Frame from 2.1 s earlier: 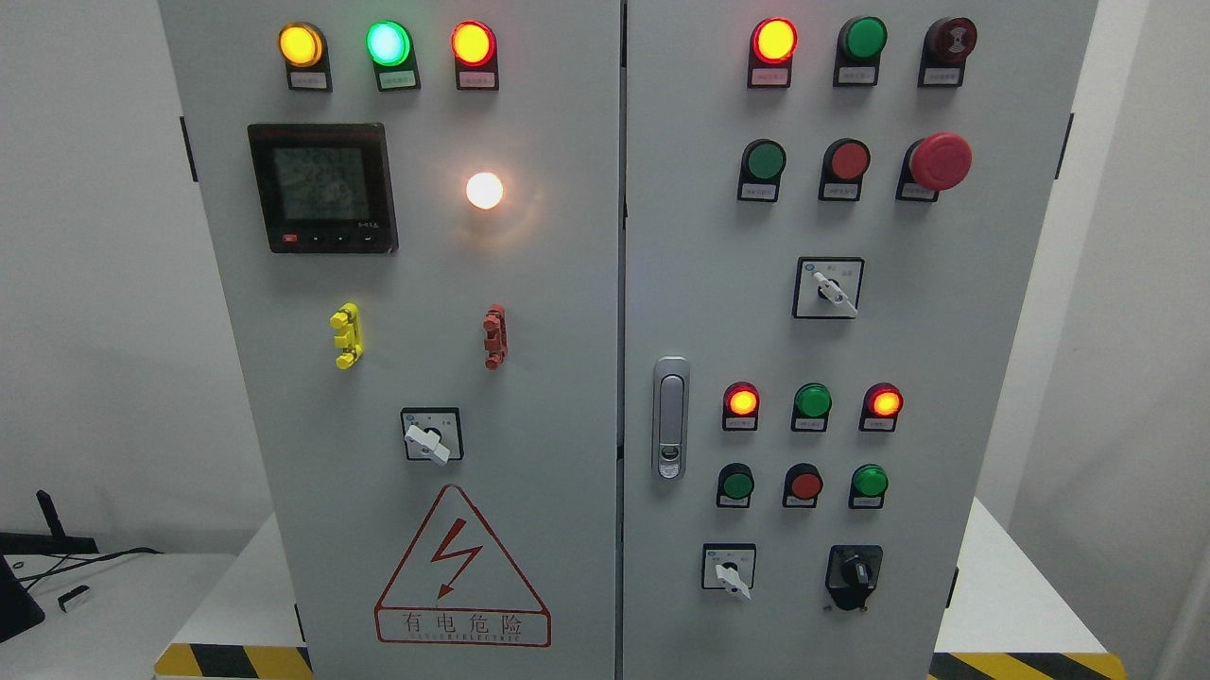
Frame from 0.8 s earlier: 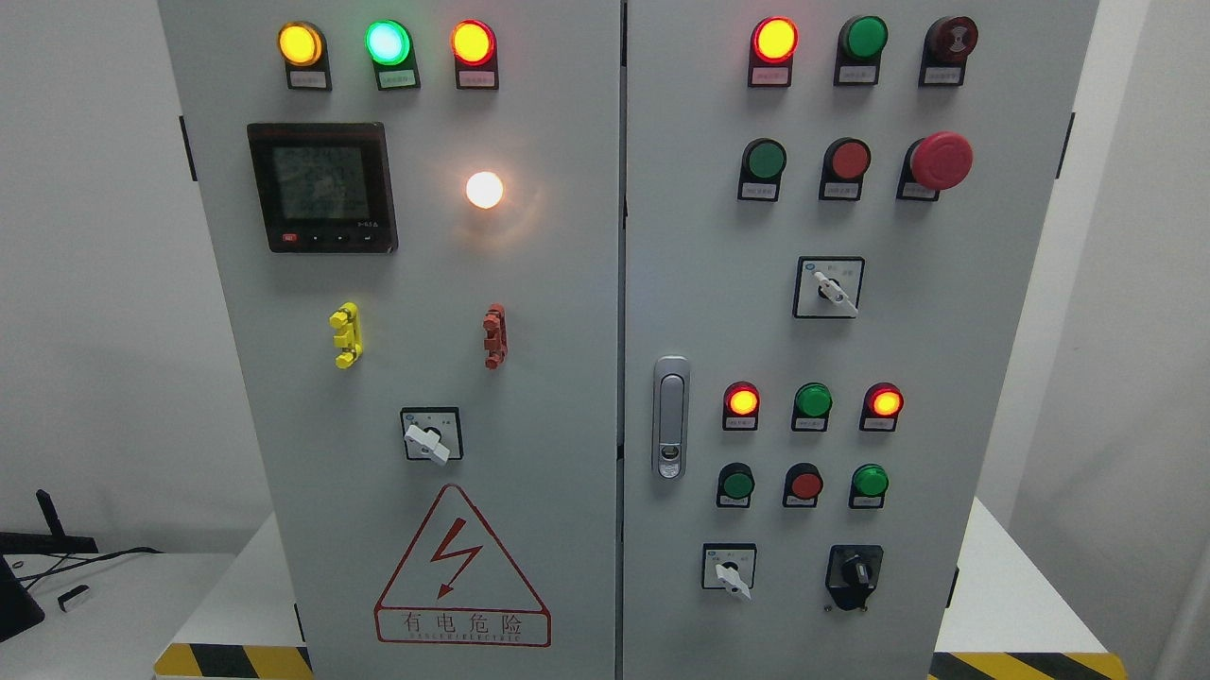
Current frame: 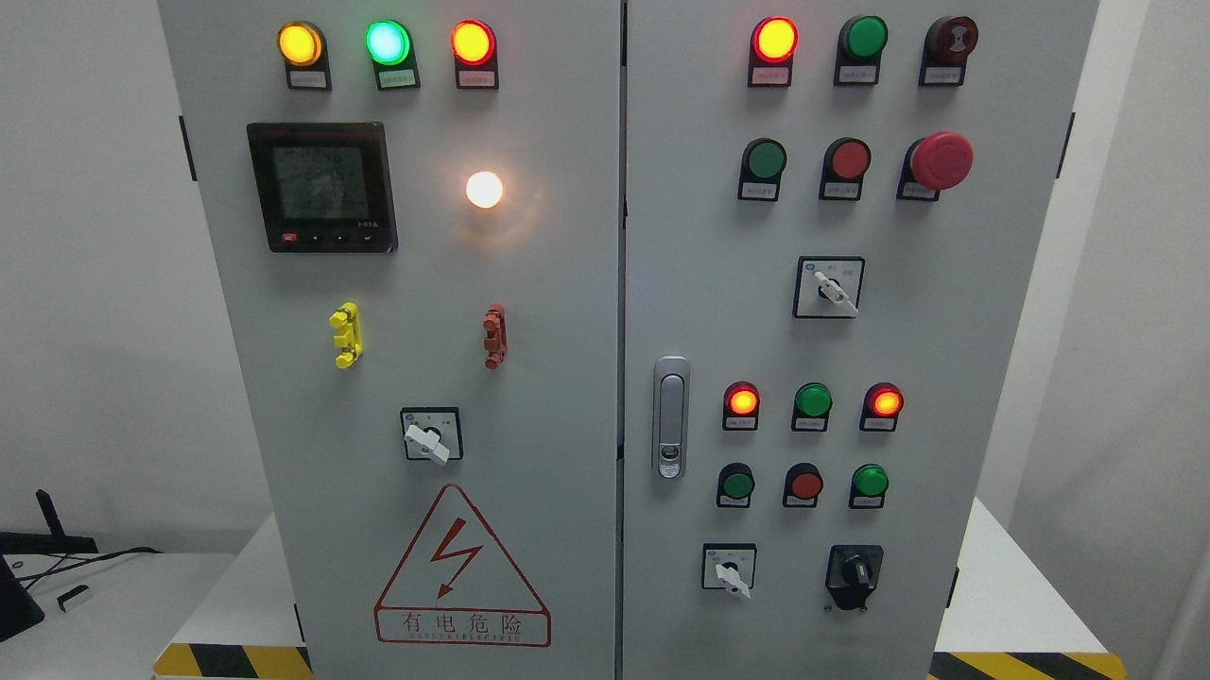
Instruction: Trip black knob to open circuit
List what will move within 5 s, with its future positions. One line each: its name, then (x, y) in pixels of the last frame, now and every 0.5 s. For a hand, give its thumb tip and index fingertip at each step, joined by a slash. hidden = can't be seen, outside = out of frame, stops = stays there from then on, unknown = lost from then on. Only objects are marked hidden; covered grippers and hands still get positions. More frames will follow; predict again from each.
right robot hand: outside outside (875, 672)/(913, 654) (874, 671)/(910, 654) (871, 653)/(905, 639) (868, 633)/(900, 620) (864, 619)/(894, 608) (861, 612)/(890, 602) (859, 609)/(887, 599) (855, 604)/(884, 594) (852, 599)/(879, 589)

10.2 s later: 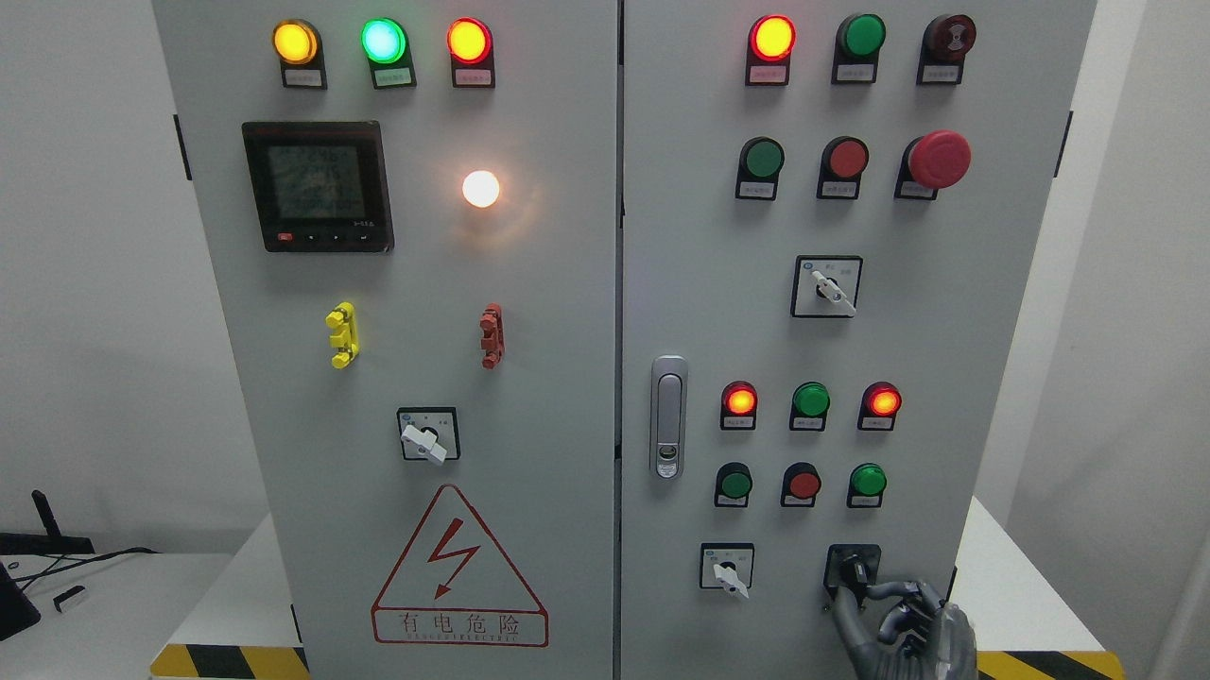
right robot hand: (843, 587)/(866, 591) (842, 586)/(866, 590) (841, 584)/(866, 589) (839, 582)/(862, 587) (837, 582)/(860, 586) (833, 582)/(858, 585) (828, 581)/(855, 584) (824, 580)/(852, 584) stops

